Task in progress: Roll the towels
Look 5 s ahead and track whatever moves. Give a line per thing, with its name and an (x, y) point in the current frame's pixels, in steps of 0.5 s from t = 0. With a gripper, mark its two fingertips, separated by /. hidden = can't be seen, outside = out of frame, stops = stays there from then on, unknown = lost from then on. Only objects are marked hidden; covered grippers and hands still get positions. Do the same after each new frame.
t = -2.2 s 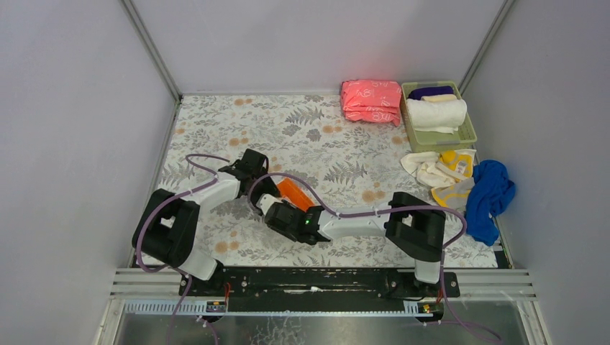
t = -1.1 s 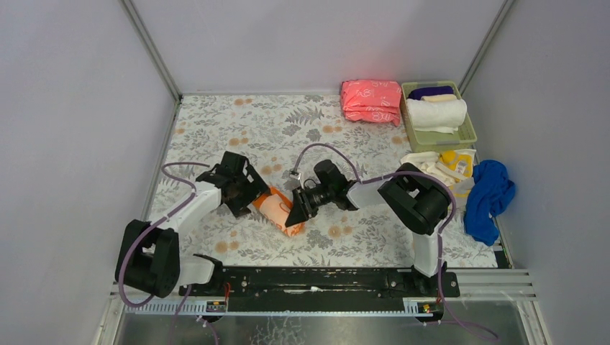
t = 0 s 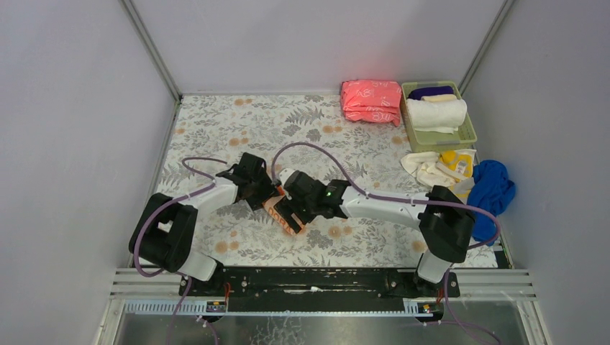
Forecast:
orange patterned towel: (284, 212) (284, 210) (283, 213) (284, 215) (285, 216) (287, 217) (287, 217) (288, 217) (301, 208) (338, 186) (386, 164)
robot's left gripper: (266, 205)/(278, 196) (267, 204)/(279, 195) (266, 205)/(283, 194) (266, 207)/(280, 198) (268, 207)/(279, 200) (269, 206)/(280, 200) (271, 207)/(281, 201) (273, 206)/(284, 199) (263, 197)/(286, 187) (213, 145)/(238, 128) (213, 163)/(238, 148)
robot's right gripper: (291, 224)/(307, 208) (290, 235)/(302, 213) (296, 232)/(304, 222) (294, 235)/(300, 228) (289, 228)/(305, 212) (279, 223)/(297, 208) (276, 224)/(295, 212) (281, 225)/(293, 218) (289, 216)/(297, 212) (335, 196)/(344, 194) (414, 139)/(423, 142)

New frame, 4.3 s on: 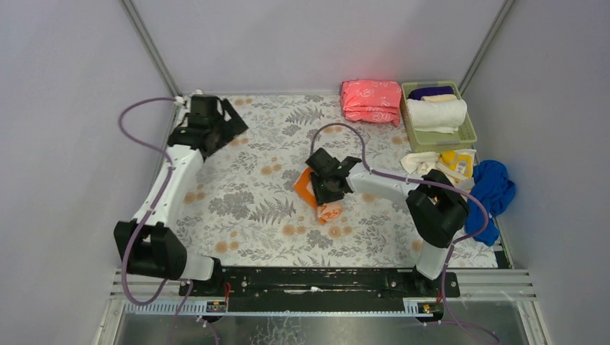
orange patterned towel: (319, 195) (367, 173) (414, 150) (453, 130) (451, 124) (450, 121) (448, 119) (444, 120) stops
robot's left gripper: (222, 145)/(246, 128) (213, 161)/(238, 146) (213, 164)/(239, 149) (215, 166)/(240, 152) (216, 168)/(241, 154) (217, 169)/(242, 155) stops
robot's right gripper: (319, 203)/(327, 201) (378, 155)/(387, 156) (443, 124)/(451, 129) (443, 136)/(449, 142) (441, 126)/(446, 132) (443, 119)/(448, 127) (439, 120)/(443, 127) (429, 125)/(432, 132) (429, 123)/(433, 133) (427, 120)/(433, 134) (428, 122)/(436, 139)

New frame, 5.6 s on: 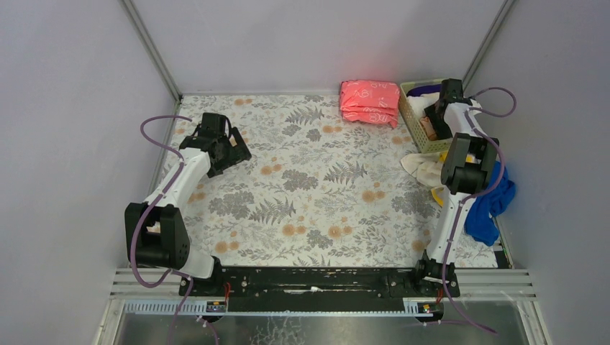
blue towel: (489, 199) (489, 199) (489, 199) (489, 199) (489, 199) (489, 199) (489, 199) (489, 199) (487, 193) (430, 129) (356, 159)
robot's left gripper: (221, 171)/(246, 158) (222, 171)/(246, 158) (223, 172)/(246, 160) (223, 172)/(247, 160) (223, 172)/(247, 160) (223, 164)/(248, 152) (228, 169)/(256, 163) (228, 170)/(257, 164) (228, 171)/(257, 165) (227, 169)/(256, 163) (226, 165)/(255, 157)
robot's right gripper: (430, 118)/(439, 136) (433, 123)/(443, 140) (434, 127)/(445, 144) (436, 125)/(449, 143) (437, 125)/(452, 143) (457, 126)/(481, 143) (476, 181)/(497, 202) (471, 203)/(481, 214) (498, 175)/(498, 175) (413, 87)/(413, 87) (310, 128)/(315, 127)

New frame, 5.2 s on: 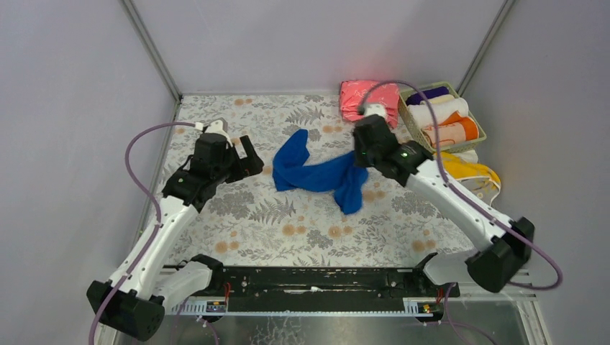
blue towel: (320, 173) (334, 183) (337, 186) (338, 187) (335, 189) (332, 192) (330, 193) (330, 193) (330, 193) (320, 189) (307, 183)
robot's left gripper: (234, 170)/(262, 162) (254, 181)/(280, 173) (281, 142)/(302, 139) (287, 148)/(301, 147) (244, 173)/(261, 167) (244, 155)/(260, 148) (241, 156)/(251, 151) (241, 157)/(249, 152) (244, 156)/(245, 156) (225, 147)/(226, 147) (200, 141)/(200, 140)
robot's right gripper: (355, 154)/(362, 154) (373, 181)/(390, 179) (365, 193)/(382, 191) (361, 202)/(377, 200) (358, 201)/(374, 199) (357, 199)/(372, 197) (357, 200)/(372, 198) (357, 203)/(372, 201) (356, 204)/(370, 202) (356, 207)/(370, 205) (359, 202)/(371, 200)

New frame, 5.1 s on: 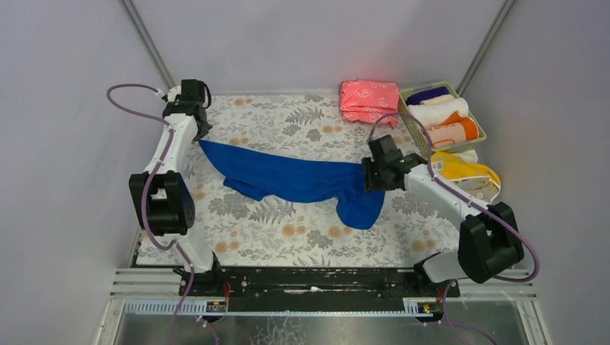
blue towel: (304, 182) (304, 180) (304, 176) (302, 177) (302, 177) (302, 177) (302, 177) (302, 177) (298, 128) (292, 111) (294, 169)
robot's left gripper: (194, 138)/(195, 138) (192, 140)/(193, 140) (185, 142)/(186, 141) (183, 142)/(184, 142) (183, 143)/(184, 142) (184, 144)/(184, 143) (184, 144)/(185, 143) (185, 145)/(186, 145) (175, 103)/(176, 103) (130, 101)/(130, 100) (152, 129)/(153, 128)
robot's right gripper: (365, 189)/(377, 188) (371, 172)/(384, 172) (384, 161)/(384, 161) (381, 163)/(392, 162) (375, 151)/(385, 149) (373, 153)/(381, 151) (370, 153)/(375, 152) (374, 151)/(374, 151) (399, 112)/(399, 112) (438, 101)/(438, 101) (426, 119)/(426, 119)

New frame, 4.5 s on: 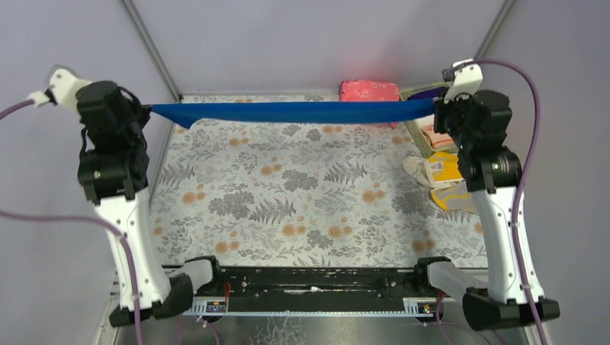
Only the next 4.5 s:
blue towel: (292, 112) (294, 174) (301, 178) (302, 174) (303, 170) (304, 172) (305, 178) (304, 181) stops
robot's left gripper: (128, 103)/(128, 102) (156, 130)/(156, 129) (197, 147)/(197, 146) (200, 133)/(201, 133) (201, 137)/(201, 136) (202, 143)/(202, 142) (201, 154)/(201, 153) (202, 183)/(203, 182) (204, 184)/(204, 183) (200, 187)/(201, 187)
robot's right gripper: (437, 104)/(437, 104) (424, 120)/(424, 120) (400, 143)/(400, 143) (399, 126)/(399, 126) (399, 133)/(399, 133) (399, 133)/(399, 133) (404, 146)/(404, 146) (406, 169)/(406, 169) (408, 171)/(408, 171) (411, 176)/(411, 176)

